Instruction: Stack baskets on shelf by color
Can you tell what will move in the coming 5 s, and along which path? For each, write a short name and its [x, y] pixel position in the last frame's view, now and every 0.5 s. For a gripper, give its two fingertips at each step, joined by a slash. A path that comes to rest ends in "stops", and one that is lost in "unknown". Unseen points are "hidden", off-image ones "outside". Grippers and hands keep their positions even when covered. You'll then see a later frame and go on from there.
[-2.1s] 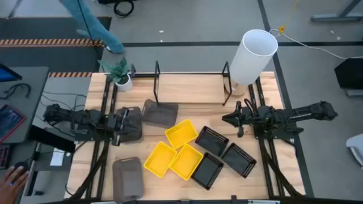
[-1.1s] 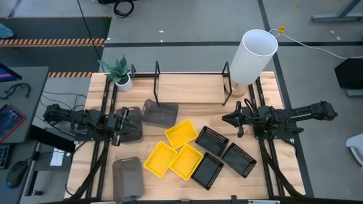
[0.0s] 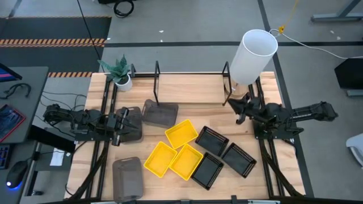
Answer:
right gripper: [228, 99]/[227, 101] [219, 107]/[218, 109] [209, 116]/[209, 117] [205, 131]/[205, 134] [208, 139]/[210, 143] [220, 149]/[222, 154] [226, 150]/[229, 155] [230, 149]/[234, 154] [230, 150]/[234, 155] [231, 152]/[233, 154] [233, 151]/[234, 153]

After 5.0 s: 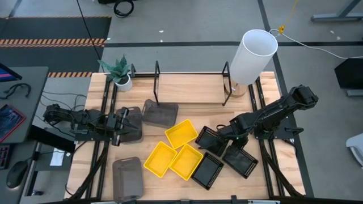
black perforated basket: [240, 160] [234, 152] [226, 143] [218, 136] [216, 136] [219, 140] [223, 142] [222, 146] stops
black perforated basket: [212, 141] [212, 141] [212, 141] [212, 141] [212, 141] [215, 142] [220, 143] [221, 146] stops
right gripper: [233, 151]/[234, 153] [227, 143]/[228, 144] [220, 134]/[221, 136] [214, 127]/[214, 129] [212, 127]/[213, 129] [215, 131]/[216, 132] [218, 133]/[218, 135] [217, 136]/[218, 139] [215, 135]/[216, 140] [210, 143]/[213, 149] [205, 159]/[209, 165]

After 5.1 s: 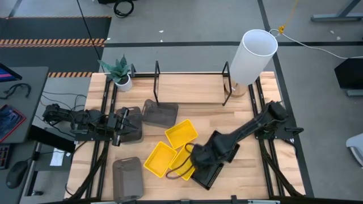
black perforated basket: [207, 171] [207, 171] [207, 171] [207, 171] [207, 171] [207, 171] [208, 170] [209, 167] [211, 156] [214, 152] [218, 149]
right gripper: [204, 162]/[208, 167] [198, 177]/[203, 182] [198, 179]/[202, 184] [199, 179]/[203, 183] [199, 179]/[203, 183] [200, 180]/[201, 182] [200, 179]/[201, 180] [201, 176]/[202, 177] [203, 165]/[204, 166] [211, 161]/[212, 162] [220, 157]/[221, 158]

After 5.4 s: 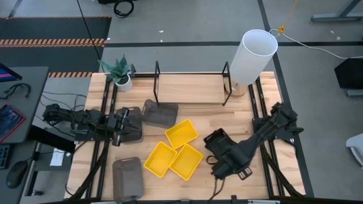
black perforated basket: [222, 147] [222, 147] [222, 147] [222, 147] [222, 146] [222, 146] [224, 145] [223, 144] [215, 134] [210, 111] [211, 95]
black perforated basket: [222, 147] [222, 147] [222, 147] [222, 147] [222, 146] [222, 146] [224, 145] [223, 144] [215, 135] [210, 111] [211, 95]
black perforated basket: [221, 146] [221, 145] [221, 145] [222, 144] [222, 144] [222, 144] [224, 144] [223, 143] [215, 134] [210, 110] [211, 94]
right gripper: [227, 154]/[229, 155] [227, 154]/[229, 155] [228, 153]/[230, 154] [229, 152]/[230, 154] [228, 152]/[230, 153] [228, 152]/[230, 153] [229, 151]/[231, 153] [228, 150]/[229, 151] [218, 141]/[220, 142] [212, 118]/[213, 120] [211, 102]/[211, 104]

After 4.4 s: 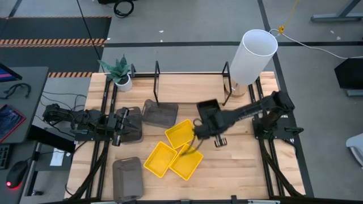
black perforated basket: [210, 115] [210, 97] [212, 89] [213, 88] stops
black perforated basket: [210, 116] [210, 97] [212, 89] [213, 89] stops
black perforated basket: [210, 114] [210, 96] [212, 88] [213, 88] stops
right gripper: [212, 122]/[213, 124] [211, 104]/[211, 106] [211, 97]/[212, 99] [210, 97]/[210, 101] [209, 98]/[209, 104] [199, 118]/[199, 125] [190, 143]/[190, 150] [185, 149]/[187, 157] [184, 150]/[186, 156] [185, 151]/[186, 153] [187, 151]/[188, 153]

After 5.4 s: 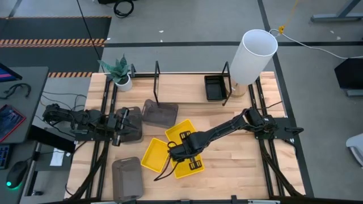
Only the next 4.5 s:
yellow basket: [181, 134] [181, 134] [181, 134] [181, 134] [181, 134] [181, 134] [182, 135] [183, 136] [183, 138] [190, 143]
yellow basket: [187, 164] [186, 163] [187, 160] [185, 158] [185, 158] [184, 143] [184, 140] [184, 136] [184, 137] [190, 142]
right gripper: [188, 152]/[189, 154] [187, 151]/[189, 153] [189, 149]/[190, 151] [188, 146]/[189, 148] [188, 146]/[189, 148] [188, 132]/[189, 134] [187, 128]/[188, 130] [186, 125]/[187, 127] [186, 126]/[187, 127] [191, 130]/[192, 132]

